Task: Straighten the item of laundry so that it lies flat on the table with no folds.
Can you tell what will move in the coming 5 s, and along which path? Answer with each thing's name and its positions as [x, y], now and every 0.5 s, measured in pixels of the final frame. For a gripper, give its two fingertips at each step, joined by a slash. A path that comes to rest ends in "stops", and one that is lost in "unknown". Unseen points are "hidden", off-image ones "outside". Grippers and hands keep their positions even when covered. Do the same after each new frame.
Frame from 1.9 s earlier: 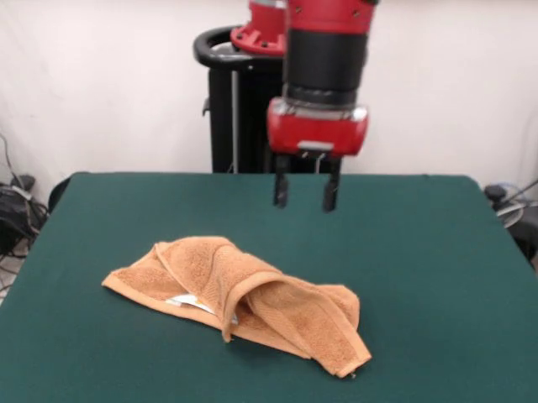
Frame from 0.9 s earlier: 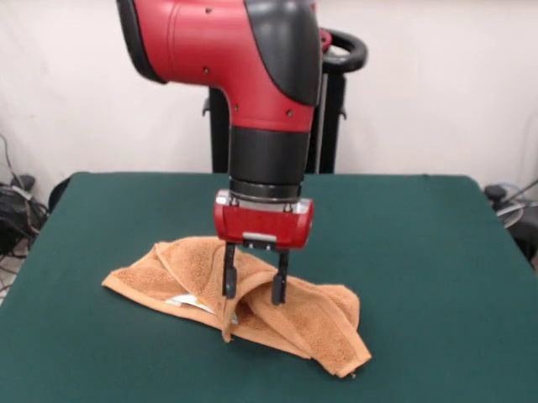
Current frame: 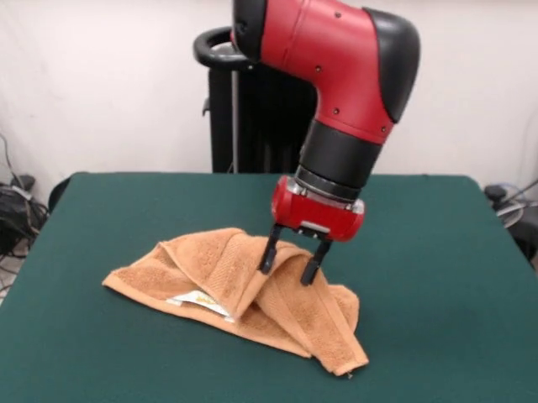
orange towel: [250, 294] [245, 294] [242, 292] [245, 292] [252, 285] [263, 264] [270, 252] [265, 256] [262, 253] [264, 247] [264, 249]
robot gripper: [263, 272]/[306, 283] [221, 253]/[262, 270] [207, 245]/[242, 263] [235, 247]/[249, 255] [256, 229]/[269, 238] [297, 178]/[309, 187] [292, 150]/[301, 159] [251, 166]/[266, 177] [248, 176]/[270, 188] [293, 153]/[318, 166] [309, 149]/[337, 163]

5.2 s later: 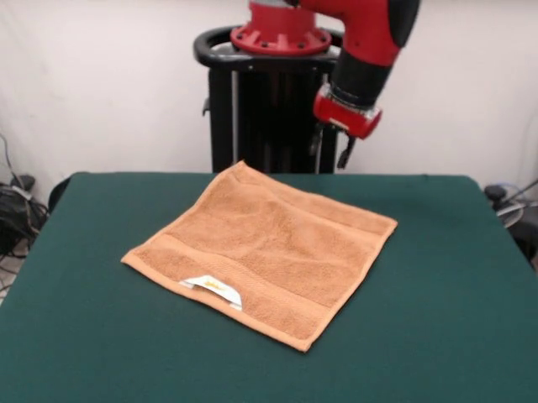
orange towel: [264, 249] [264, 249] [264, 249] [263, 250] [263, 251] [262, 252] [262, 253] [260, 259] [256, 275] [258, 276] [263, 285]
robot gripper: [312, 154]/[340, 167] [300, 203]/[333, 217] [280, 249]/[313, 262] [274, 262]/[308, 273] [271, 265]/[307, 275] [270, 267]/[307, 276] [269, 269]/[306, 278] [268, 278]/[298, 284] [269, 296]/[282, 300] [274, 298]/[288, 302] [267, 302]/[301, 317]

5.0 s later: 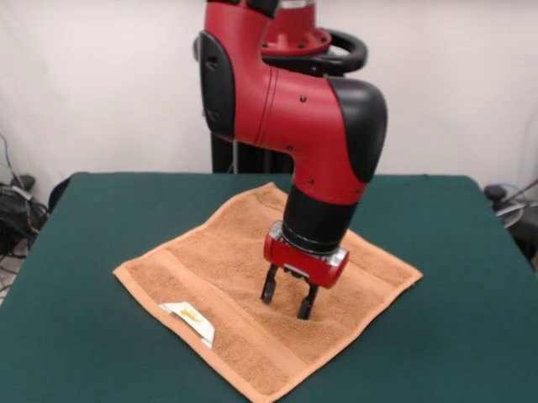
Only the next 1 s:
orange towel: [264, 285] [272, 298] [272, 298]
robot gripper: [266, 302]/[303, 319] [281, 315]/[320, 331] [308, 306]/[350, 322]

